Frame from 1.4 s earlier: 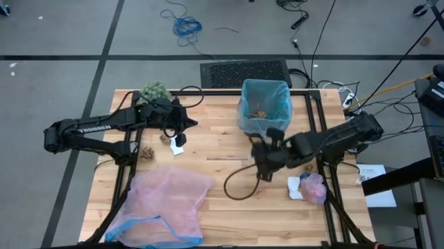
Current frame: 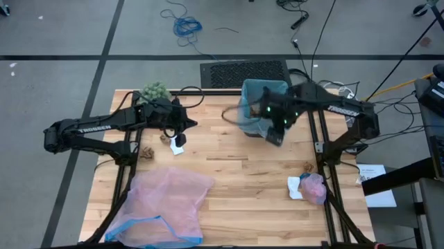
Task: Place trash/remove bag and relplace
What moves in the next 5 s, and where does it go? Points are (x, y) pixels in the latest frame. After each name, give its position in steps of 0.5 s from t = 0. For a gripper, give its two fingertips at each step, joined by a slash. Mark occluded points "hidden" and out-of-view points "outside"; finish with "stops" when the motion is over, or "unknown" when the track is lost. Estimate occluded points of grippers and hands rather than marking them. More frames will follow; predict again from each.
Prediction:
white paper scrap: (295, 187) (295, 187) (295, 187) (290, 190) (276, 198) (263, 205) (256, 211) (255, 210) (246, 202) (240, 195) (237, 193)
robot's left gripper: (197, 124)/(197, 124) (196, 124)/(196, 124) (196, 124)/(196, 124) (196, 124)/(196, 124) (196, 124)/(196, 124) (196, 125)/(196, 125) (198, 125)/(198, 125) (201, 131)/(201, 131) (202, 141)/(202, 141) (207, 136)/(207, 136) (205, 138)/(205, 138)
robot's right gripper: (271, 137)/(274, 129) (289, 179)/(293, 171) (285, 195)/(292, 185) (289, 194)/(294, 188) (274, 196)/(274, 196) (259, 193)/(259, 190) (260, 211)/(258, 201) (260, 218)/(257, 207) (251, 217)/(250, 213) (242, 196)/(242, 196) (249, 194)/(247, 188)

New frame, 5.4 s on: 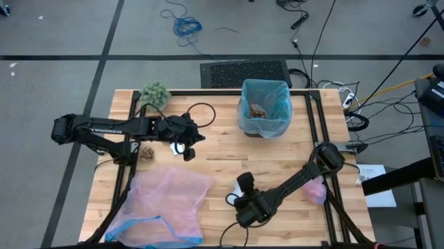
white paper scrap: (237, 191) (228, 187) (240, 143) (252, 106) (256, 106) stops
small knotted pink bag: (313, 187) (313, 187) (313, 187) (313, 187) (313, 187) (313, 188) (315, 189) (312, 194) (272, 190) (262, 139) (264, 76)
robot's right gripper: (245, 190)/(243, 184) (238, 181)/(238, 181) (261, 119)/(261, 119) (267, 109)/(271, 104) (267, 151)/(270, 142) (297, 185)/(302, 177) (308, 199)/(318, 188) (303, 203)/(308, 200) (266, 208)/(266, 208) (254, 129)/(254, 129) (261, 93)/(261, 93)

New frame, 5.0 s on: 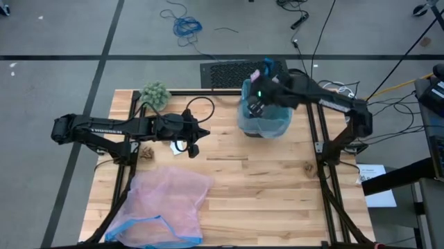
white paper scrap: (257, 106) hidden hidden hidden hidden hidden (253, 94) hidden (254, 94) stops
small knotted pink bag: (264, 76) (259, 100) (262, 105) (266, 108) (266, 109) (265, 106) (263, 101) stops
robot's right gripper: (261, 93)/(261, 93) (258, 114)/(260, 111) (264, 117)/(270, 107) (261, 110)/(268, 100) (266, 109)/(266, 109) (260, 97)/(260, 97) (262, 94)/(263, 91) (261, 146)/(261, 145) (293, 176)/(294, 173) (309, 173)/(315, 164) (301, 176)/(302, 175)

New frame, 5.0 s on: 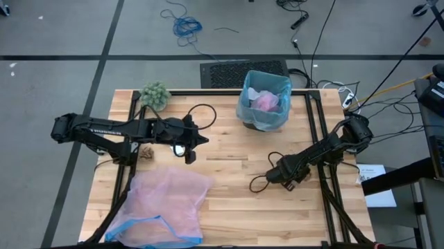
bin with blue liner: (264, 101) (264, 101) (264, 101) (264, 101) (264, 101) (264, 101) (264, 101) (264, 101) (264, 101) (263, 102) (257, 109)
small knotted pink bag: (265, 102) (265, 102) (265, 102) (265, 102) (265, 102) (265, 102) (265, 102) (265, 102) (265, 102) (265, 102) (259, 109)
crumpled brown paper: (308, 172) hidden hidden hidden hidden (273, 91) stops
crumpled brown paper: hidden hidden hidden hidden hidden (181, 122) (181, 122) (181, 122) (180, 122) hidden (175, 72)
robot's left gripper: (208, 141)/(208, 141) (208, 136)/(208, 136) (208, 135)/(208, 135) (207, 133)/(207, 133) (197, 123)/(197, 123) (176, 125)/(176, 125) (185, 121)/(190, 123) (180, 120)/(186, 122) (185, 123)/(187, 124) (193, 87)/(193, 87) (176, 70)/(176, 70)
robot's right gripper: (301, 176)/(302, 175) (258, 166)/(258, 166) (269, 95)/(269, 95) (266, 85)/(272, 80) (260, 86)/(267, 78) (251, 65)/(256, 60) (250, 64)/(255, 58) (250, 65)/(255, 58) (252, 71)/(258, 63) (252, 92)/(252, 92) (238, 121)/(238, 121)

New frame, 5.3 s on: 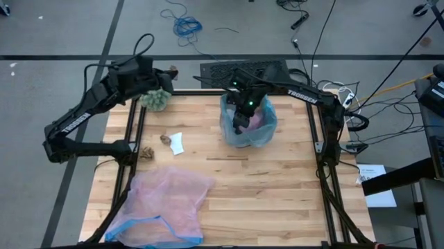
crumpled brown paper: (173, 72) (203, 68) (237, 82) hidden hidden hidden hidden hidden hidden hidden hidden
crumpled brown paper: (165, 140) (165, 140) (165, 140) (165, 140) (165, 140) (165, 140) hidden hidden hidden hidden (203, 96)
robot's left gripper: (177, 71)/(177, 71) (208, 66)/(208, 66) (243, 91)/(243, 91) (244, 90)/(245, 94) (203, 102)/(205, 106) (176, 128)/(178, 132) (168, 141)/(171, 144) (163, 142)/(167, 145) (164, 138)/(169, 143) (169, 142)/(170, 142) (207, 96)/(207, 96)
robot's right gripper: (234, 126)/(234, 126) (245, 90)/(245, 90) (259, 72)/(259, 72) (259, 72)/(259, 72) (259, 72)/(259, 72) (259, 72)/(259, 72) (259, 72)/(259, 72) (258, 71)/(258, 71) (258, 71)/(258, 71) (258, 71)/(258, 71) (257, 68)/(257, 68)

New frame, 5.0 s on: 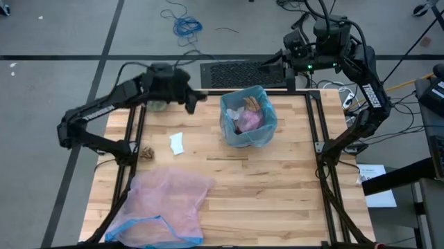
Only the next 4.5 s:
crumpled brown paper: (203, 96) hidden (235, 118) stops
robot's left gripper: (207, 96)/(207, 96) (239, 98)/(239, 98) (236, 98)/(239, 103) (216, 110)/(219, 113) (182, 118)/(187, 122) (176, 131)/(176, 131) (167, 146)/(167, 146) (169, 148)/(171, 147) (167, 148)/(174, 145) (170, 149)/(176, 146)

